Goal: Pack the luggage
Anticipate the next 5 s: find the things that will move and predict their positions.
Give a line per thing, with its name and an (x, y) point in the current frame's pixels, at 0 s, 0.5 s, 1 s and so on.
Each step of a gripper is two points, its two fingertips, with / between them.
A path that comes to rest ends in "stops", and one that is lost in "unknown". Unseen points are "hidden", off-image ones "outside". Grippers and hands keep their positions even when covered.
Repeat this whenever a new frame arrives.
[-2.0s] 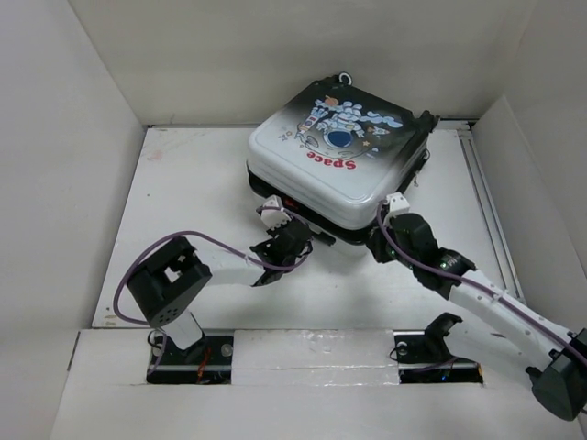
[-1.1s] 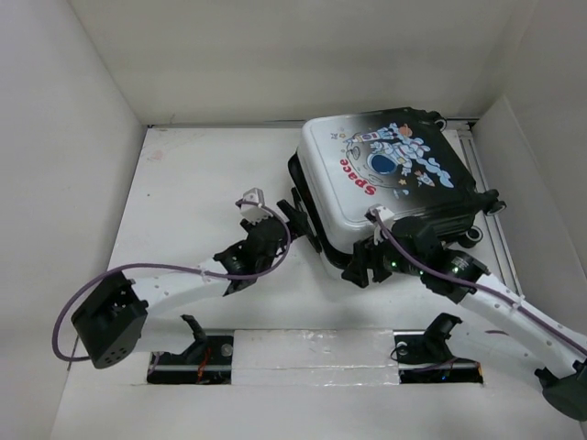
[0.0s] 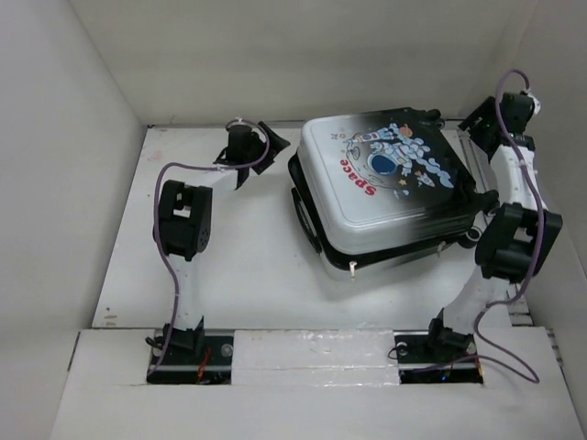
black and white space-print suitcase: (387, 189) (383, 191) (344, 202) (322, 217) (319, 214) (304, 194) (303, 192) (303, 192) (299, 191) stops
robot's left gripper: (272, 159)/(287, 143) (259, 169)/(275, 151) (221, 192)/(237, 172) (197, 196)/(212, 172) (215, 200)/(229, 179) (217, 184)/(228, 163) (220, 178)/(233, 158) (205, 231)/(211, 222) (221, 252)/(226, 245) (222, 249)/(227, 242) (215, 245)/(221, 239)
robot's right gripper: (464, 124)/(482, 141) (414, 124)/(430, 134) (337, 123)/(355, 126) (407, 137)/(408, 137) (405, 218)/(405, 218) (374, 164)/(374, 164) (377, 164)/(389, 170) (391, 227)/(396, 228) (371, 231)/(380, 232) (372, 238)/(375, 238) (373, 241)/(384, 242)

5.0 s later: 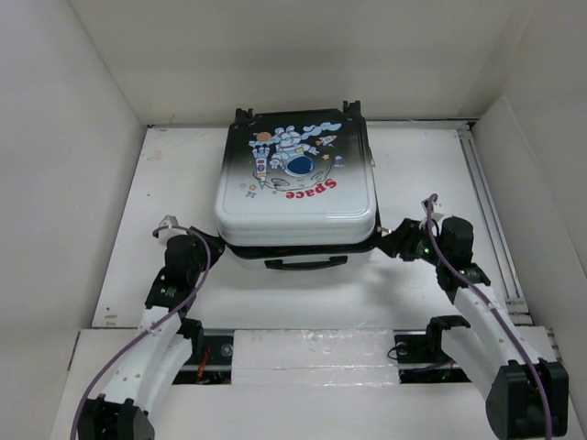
black and white space-print suitcase: (297, 189) (298, 189) (298, 189) (295, 188) (293, 187) (293, 187) (293, 187) (303, 184) (310, 175) (308, 169) (308, 175)
robot's left gripper: (215, 245)/(221, 239) (207, 224)/(213, 216) (225, 218)/(230, 216) (238, 115)/(246, 110) (354, 161)/(372, 165) (308, 239)/(324, 242) (310, 263)/(325, 265) (325, 249)/(339, 250) (330, 241)/(345, 241) (318, 229)/(333, 229) (288, 219)/(318, 214)
robot's right gripper: (373, 241)/(384, 242) (374, 238)/(389, 239) (374, 227)/(388, 228) (370, 227)/(380, 227) (366, 225)/(377, 226) (369, 228)/(374, 228) (371, 241)/(372, 241) (377, 241)/(377, 241) (376, 240)/(376, 240) (352, 226)/(352, 226) (365, 244)/(365, 244)

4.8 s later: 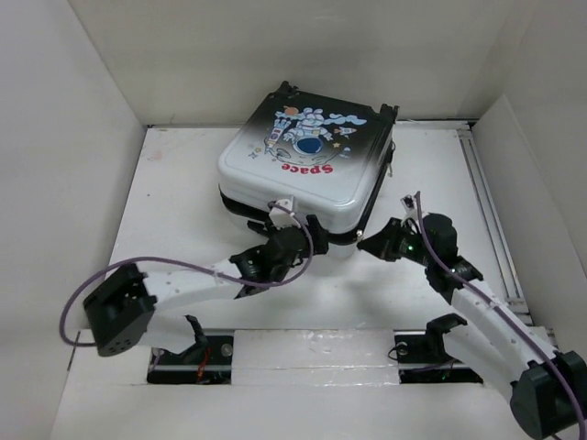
black and white space-print suitcase: (305, 172) (313, 180) (314, 181) (316, 182) (331, 188) (340, 192) (340, 192) (324, 180) (302, 167) (297, 164) (297, 164)
robot's left gripper: (299, 232)/(326, 231) (211, 198)/(233, 175) (215, 204)/(223, 182) (237, 202)/(233, 179) (255, 205)/(257, 186) (256, 203)/(260, 188) (240, 217)/(252, 198) (233, 218)/(241, 196) (273, 217)/(279, 206) (260, 215)/(273, 208) (251, 222)/(266, 213)
robot's right gripper: (357, 243)/(357, 243) (386, 243)/(386, 243) (391, 241)/(391, 241) (391, 240)/(391, 240) (383, 246)/(383, 246) (406, 207)/(421, 209) (434, 219)/(440, 224) (387, 211)/(389, 212) (359, 225)/(359, 225) (357, 227)/(364, 226) (341, 223)/(355, 222)

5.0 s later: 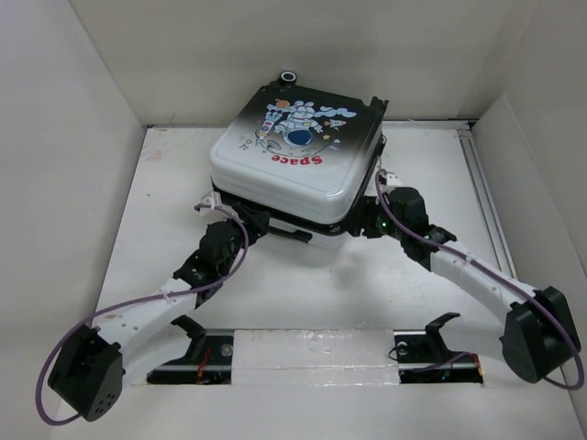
black and white space-print suitcase: (297, 164) (297, 164) (295, 163) (297, 165) (297, 165) (297, 165) (297, 165) (298, 166) (298, 168) (288, 169) (283, 170)
robot's left gripper: (251, 222)/(266, 213) (252, 225)/(268, 217) (255, 221)/(271, 214) (252, 222)/(268, 214) (203, 147)/(221, 125) (210, 156)/(223, 133) (223, 133)/(237, 115) (228, 132)/(245, 119) (232, 128)/(252, 115) (322, 178)/(332, 176) (181, 157)/(198, 131)
robot's right gripper: (341, 223)/(355, 222) (329, 229)/(349, 226) (333, 226)/(345, 225) (374, 215)/(374, 215) (358, 216)/(377, 216) (354, 186)/(377, 186) (352, 186)/(372, 189) (353, 193)/(373, 195) (362, 192)/(382, 194) (343, 189)/(353, 188) (358, 187)/(377, 183)

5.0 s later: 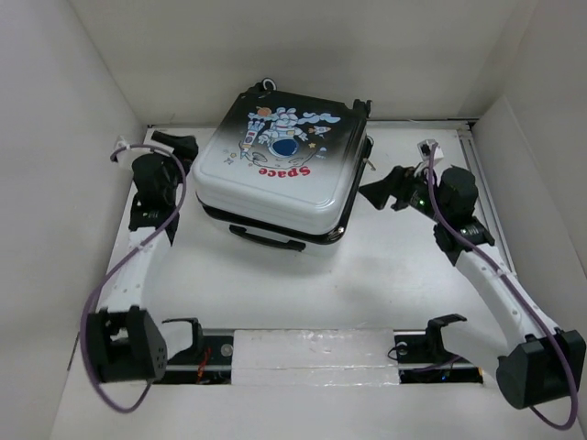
black and white space-print suitcase: (283, 170) (283, 170) (299, 178) (285, 187) (270, 195) stops
robot's left gripper: (177, 163)/(193, 136) (196, 188)/(204, 161) (217, 201)/(226, 176) (224, 235)/(241, 212) (195, 119)/(214, 92) (172, 140)/(186, 115) (209, 127)/(221, 108) (213, 120)/(213, 119) (203, 82)/(213, 70) (205, 130)/(221, 112) (216, 124)/(224, 106)
robot's right gripper: (360, 187)/(377, 183) (367, 188)/(367, 188) (363, 198)/(364, 198) (378, 200)/(387, 202) (346, 183)/(361, 186) (357, 190)/(376, 193) (349, 208)/(369, 207) (351, 212)/(371, 210) (361, 213)/(382, 210) (358, 216)/(379, 214) (356, 222)/(377, 220)

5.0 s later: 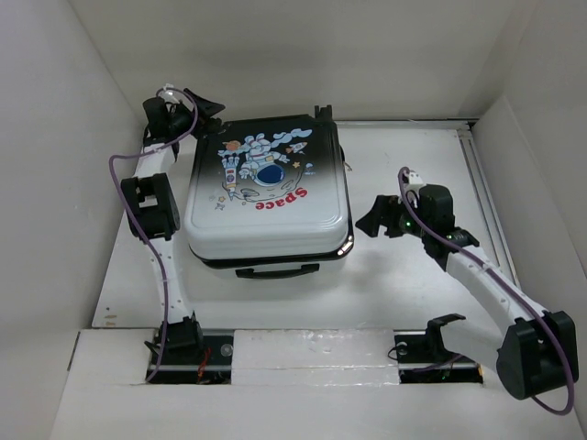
black and white space-print suitcase: (269, 197) (269, 197) (274, 193) (280, 189) (284, 188) (278, 197) (273, 198) (275, 200) (274, 200) (269, 203) (268, 206)
robot's left gripper: (216, 124)/(224, 106) (220, 121)/(223, 110) (217, 116)/(220, 105) (224, 77)/(224, 63) (223, 81)/(223, 68) (210, 111)/(210, 99) (210, 113)/(212, 101) (209, 120)/(210, 108) (206, 121)/(209, 109) (206, 122)/(209, 111) (202, 126)/(205, 115)
robot's right gripper: (356, 222)/(377, 220) (356, 222)/(377, 219) (363, 213)/(385, 209) (382, 205)/(401, 206) (380, 222)/(393, 225) (374, 243)/(381, 243) (365, 247)/(373, 243) (356, 252)/(365, 246) (357, 248)/(363, 245) (353, 255)/(353, 255) (344, 267)/(344, 267)

